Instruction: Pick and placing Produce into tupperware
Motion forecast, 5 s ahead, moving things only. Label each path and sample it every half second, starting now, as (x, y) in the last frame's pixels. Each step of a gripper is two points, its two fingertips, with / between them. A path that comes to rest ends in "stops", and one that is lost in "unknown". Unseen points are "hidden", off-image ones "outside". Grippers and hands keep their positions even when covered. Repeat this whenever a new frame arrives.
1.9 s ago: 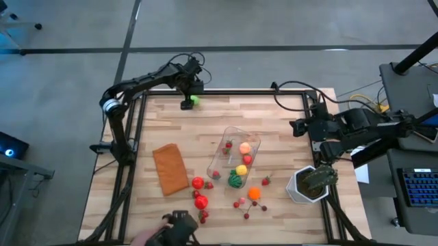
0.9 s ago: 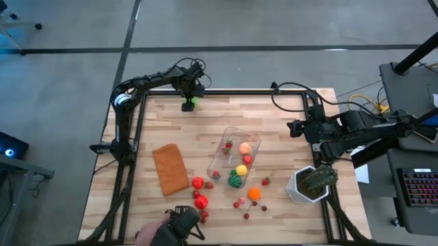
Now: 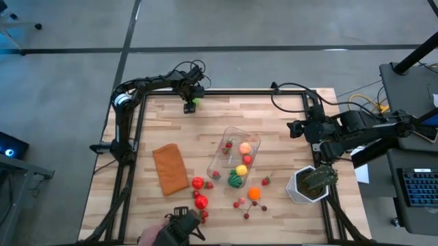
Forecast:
light green toy fruit: (194, 101) (208, 109) (220, 130) (226, 153) (222, 166) stops
robot's left gripper: (192, 97)/(192, 106) (197, 99)/(198, 107) (224, 138)/(224, 149) (221, 149)/(225, 160) (212, 143)/(214, 158) (186, 140)/(191, 153) (180, 145)/(184, 158) (179, 146)/(183, 159) (179, 146)/(183, 159) (179, 146)/(183, 159) (179, 151)/(183, 163)
robot's right gripper: (288, 124)/(300, 122) (288, 125)/(300, 123) (285, 139)/(295, 133) (283, 142)/(291, 134) (270, 156)/(275, 144) (270, 175)/(270, 162) (268, 188)/(267, 174) (267, 187)/(267, 174) (265, 185)/(266, 177) (262, 180)/(262, 173) (235, 157)/(238, 149)

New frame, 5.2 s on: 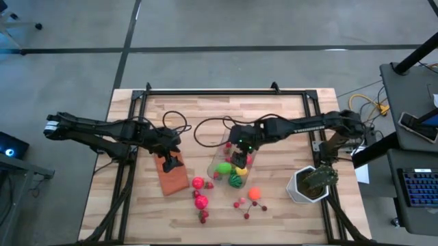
red toy apple: (198, 182) (198, 182) (198, 182) hidden hidden hidden hidden hidden hidden (225, 154) (225, 155)
robot's left gripper: (180, 152)/(183, 164) (190, 157)/(191, 170) (193, 172)/(191, 187) (196, 175)/(197, 190) (201, 174)/(203, 189) (199, 176)/(201, 191) (199, 178)/(200, 190) (195, 175)/(196, 186) (222, 152)/(223, 165) (226, 145)/(231, 159) (208, 145)/(212, 160)
robot's right gripper: (232, 157)/(237, 147) (254, 153)/(259, 138) (270, 155)/(278, 141) (274, 161)/(283, 147) (278, 163)/(287, 149) (279, 163)/(288, 150) (279, 163)/(288, 150) (279, 163)/(288, 149) (279, 161)/(287, 147) (282, 159)/(290, 145) (273, 167)/(278, 153)

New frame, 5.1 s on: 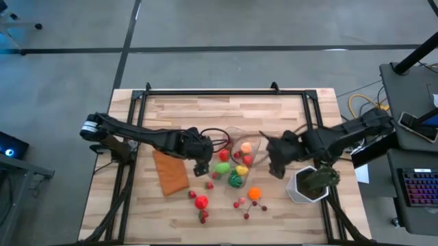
robot's left gripper: (203, 144)/(208, 160) (186, 144)/(190, 158) (170, 149)/(175, 162) stops
robot's right gripper: (270, 164)/(275, 151) (267, 180)/(271, 166) (262, 204)/(262, 188) (261, 218)/(262, 202) (262, 215)/(265, 199) (265, 216)/(266, 205) (267, 216)/(268, 205) (264, 213)/(265, 204) (265, 211)/(266, 206) (256, 190)/(257, 186) (237, 165)/(240, 160)

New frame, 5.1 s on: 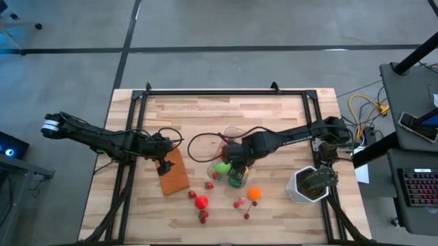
toy strawberry: hidden (237, 154) (237, 154) (237, 154) (237, 154) (237, 154) (237, 154) hidden hidden hidden (236, 145)
toy orange: (254, 193) hidden hidden hidden hidden hidden hidden hidden hidden hidden (235, 152)
robot's left gripper: (170, 150)/(174, 163) (170, 150)/(174, 163) (170, 150)/(174, 163) (170, 150)/(174, 163) (170, 150)/(174, 163) (170, 150)/(174, 163) (171, 150)/(174, 163) (172, 150)/(176, 163) (183, 156)/(182, 171) (190, 180)/(183, 195) (195, 192)/(190, 207)
robot's right gripper: (236, 166)/(241, 159) (251, 193)/(253, 179) (254, 201)/(258, 187) (253, 201)/(256, 188) (255, 199)/(258, 187) (255, 197)/(258, 187) (247, 171)/(252, 161) (233, 157)/(242, 147) (239, 159)/(249, 145) (261, 172)/(272, 158) (264, 166)/(275, 152)

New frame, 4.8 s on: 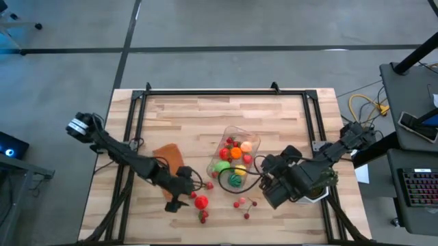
toy strawberry: (192, 195) hidden hidden hidden hidden (214, 153) (228, 166) (232, 169) stops
robot's left gripper: (194, 189)/(189, 204) (195, 190)/(193, 203) (195, 188)/(193, 200) (194, 188)/(192, 197) (193, 185)/(191, 191) (213, 152)/(212, 158) (218, 149)/(218, 162) (192, 156)/(191, 170) (179, 167)/(178, 181) (175, 168)/(174, 182) (173, 168)/(172, 181)
robot's right gripper: (265, 170)/(276, 155) (265, 165)/(276, 151) (267, 164)/(277, 151) (267, 164)/(277, 150) (266, 163)/(278, 150) (267, 152)/(281, 141) (268, 151)/(282, 141) (270, 149)/(283, 140) (264, 189)/(268, 173) (258, 208)/(258, 192) (259, 213)/(258, 197)

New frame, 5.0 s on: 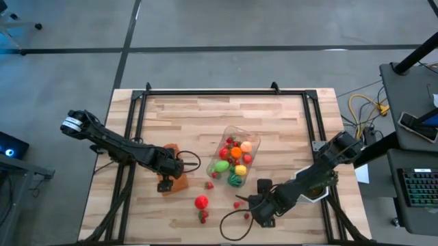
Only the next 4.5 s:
robot's left gripper: (173, 168)/(172, 181) (173, 168)/(172, 181) (173, 168)/(172, 181) (173, 168)/(172, 181) (173, 168)/(172, 181) (176, 168)/(175, 181) (177, 168)/(176, 181) (188, 167)/(192, 178) (204, 177)/(212, 185) (206, 179)/(212, 189)
robot's right gripper: (259, 213)/(258, 197) (256, 210)/(256, 195) (254, 210)/(254, 200) (254, 207)/(254, 201) (255, 200)/(256, 196) (245, 167)/(247, 164) (232, 168)/(237, 159) (251, 160)/(259, 149) (267, 152)/(274, 140) (275, 136)/(284, 126)

